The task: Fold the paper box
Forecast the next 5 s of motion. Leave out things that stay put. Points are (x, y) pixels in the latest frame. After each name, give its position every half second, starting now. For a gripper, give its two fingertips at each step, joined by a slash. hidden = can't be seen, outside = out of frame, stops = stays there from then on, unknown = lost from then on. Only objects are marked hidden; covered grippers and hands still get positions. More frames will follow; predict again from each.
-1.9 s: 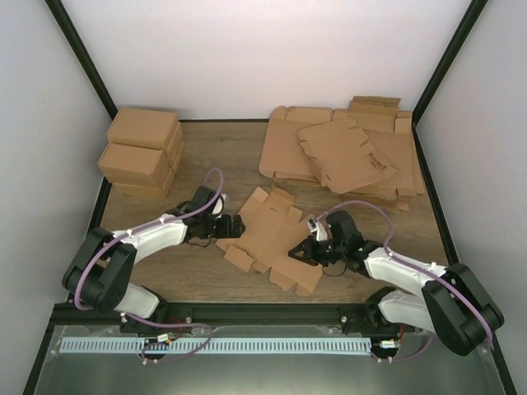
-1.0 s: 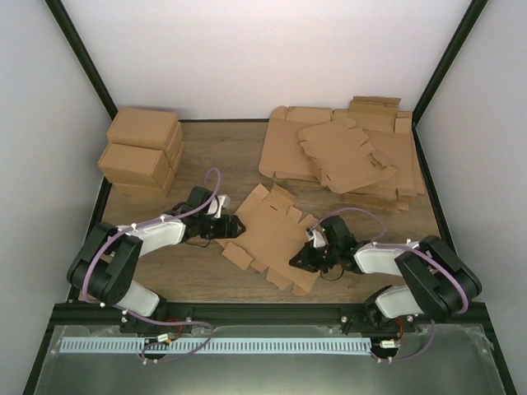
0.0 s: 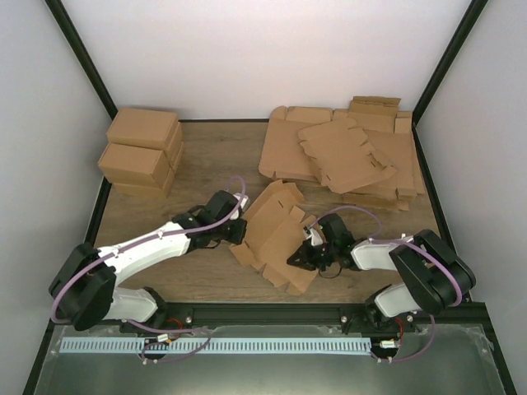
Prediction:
brown cardboard box blank: (277, 236) (282, 230) (292, 232) (297, 233) (293, 239) (292, 241) (284, 238) (277, 236) stops
robot's left gripper: (244, 227)/(244, 227) (244, 225)/(245, 225) (246, 226)/(247, 226) (250, 228)/(253, 231) (236, 206)/(265, 218) (238, 216)/(262, 220) (227, 200)/(250, 203) (233, 212)/(255, 218) (237, 219)/(256, 227) (240, 221)/(259, 228) (245, 225)/(264, 234)
robot's right gripper: (288, 261)/(289, 261) (281, 236)/(285, 238) (264, 191)/(274, 201) (266, 198)/(268, 200) (269, 215)/(269, 215) (271, 218)/(271, 218) (260, 203)/(260, 203) (261, 212)/(261, 212) stops

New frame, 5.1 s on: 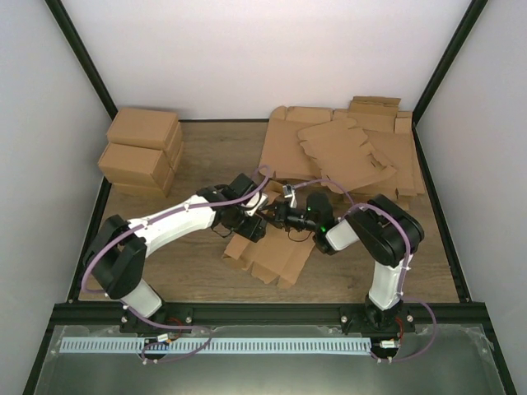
brown cardboard box blank: (274, 235) (275, 236) (276, 236) (277, 238) (277, 240) (276, 241) (274, 240) (274, 242) (274, 244) stops
robot's right gripper: (257, 211)/(257, 211) (258, 213)/(258, 213) (258, 213)/(258, 213) (259, 215)/(259, 215) (259, 216)/(259, 217) (262, 215)/(264, 218) (279, 208)/(283, 210) (278, 192)/(279, 192) (278, 206)/(278, 206) (279, 207)/(283, 207) (276, 210)/(282, 211)

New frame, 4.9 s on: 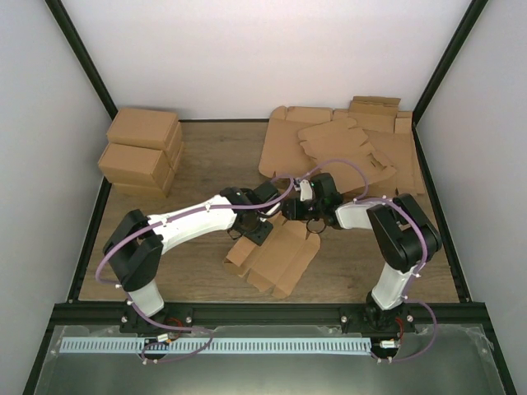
robot's right gripper: (277, 210)/(283, 210) (273, 215)/(277, 215) (273, 221)/(276, 221) (273, 224)/(275, 224) (276, 219)/(279, 218) (294, 212)/(299, 212) (296, 204)/(308, 201) (290, 202)/(302, 198) (287, 199)/(293, 197) (284, 199)/(285, 199) (286, 205)/(287, 205)

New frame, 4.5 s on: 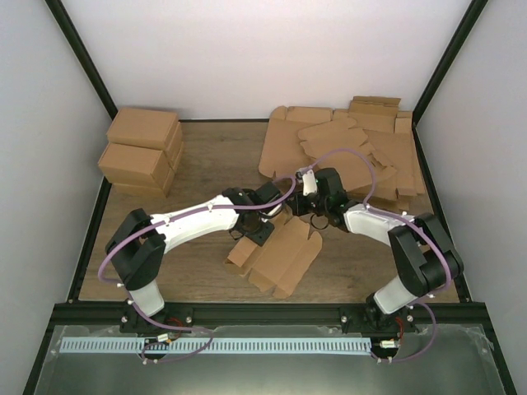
robot's right gripper: (284, 199)/(285, 199) (286, 206)/(287, 206) (280, 226)/(284, 227) (280, 223)/(291, 221) (295, 203)/(304, 205) (285, 198)/(289, 199) (286, 212)/(289, 212) (288, 218)/(292, 216) (287, 220)/(290, 217) (283, 224)/(287, 220) (279, 225)/(284, 219)

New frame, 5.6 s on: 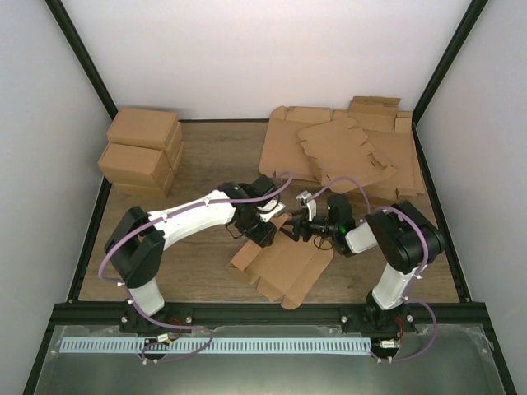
brown cardboard box blank: (282, 259) (279, 259) (278, 258) (278, 258) (278, 258) (274, 257) (273, 257) (270, 259) (267, 261) stops
robot's left gripper: (259, 235)/(270, 243) (259, 234)/(270, 241) (260, 230)/(272, 238) (260, 229)/(275, 238) (257, 216)/(277, 225) (252, 204)/(272, 209) (262, 210)/(277, 213) (271, 213)/(282, 215) (275, 215)/(285, 217) (274, 215)/(284, 218) (266, 219)/(283, 223)

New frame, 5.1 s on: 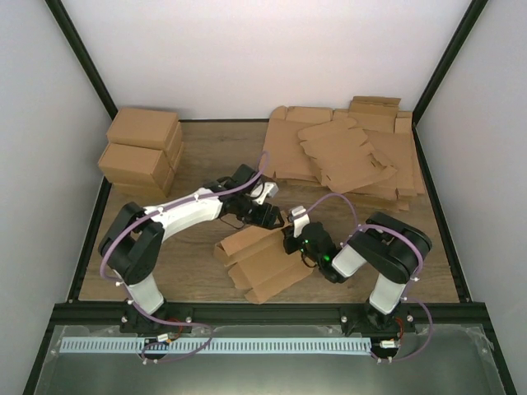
brown cardboard box blank: (264, 260) (264, 256) (261, 224) (260, 213) (260, 212) (253, 209) (242, 205) (238, 214) (245, 221) stops
robot's left gripper: (266, 221)/(282, 224) (253, 202)/(277, 207) (210, 184)/(237, 185) (205, 226)/(228, 220) (222, 226)/(235, 222) (230, 208)/(230, 208) (222, 204)/(222, 204) (220, 210)/(220, 210) (228, 217)/(229, 218) (230, 218)/(232, 218) (226, 217)/(236, 219)
robot's right gripper: (280, 225)/(282, 224) (280, 224)/(282, 224) (285, 203)/(287, 203) (288, 200)/(290, 200) (287, 199)/(289, 199) (279, 206)/(285, 208) (269, 236)/(287, 237) (278, 227)/(293, 225) (273, 204)/(282, 204) (271, 203)/(279, 204) (271, 198)/(282, 199)

